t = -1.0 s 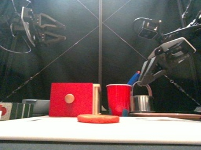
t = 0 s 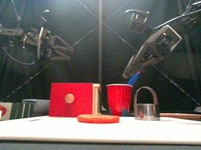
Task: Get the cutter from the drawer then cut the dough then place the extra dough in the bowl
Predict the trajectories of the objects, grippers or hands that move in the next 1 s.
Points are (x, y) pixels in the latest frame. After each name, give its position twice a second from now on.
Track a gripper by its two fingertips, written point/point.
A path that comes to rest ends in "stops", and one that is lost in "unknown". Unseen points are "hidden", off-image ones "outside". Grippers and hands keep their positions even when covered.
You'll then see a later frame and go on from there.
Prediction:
left gripper: (73, 51)/(70, 59) (87, 71)/(85, 73) (85, 83)/(80, 84)
right gripper: (127, 78)/(123, 76) (92, 76)/(89, 74) (68, 89)/(65, 87)

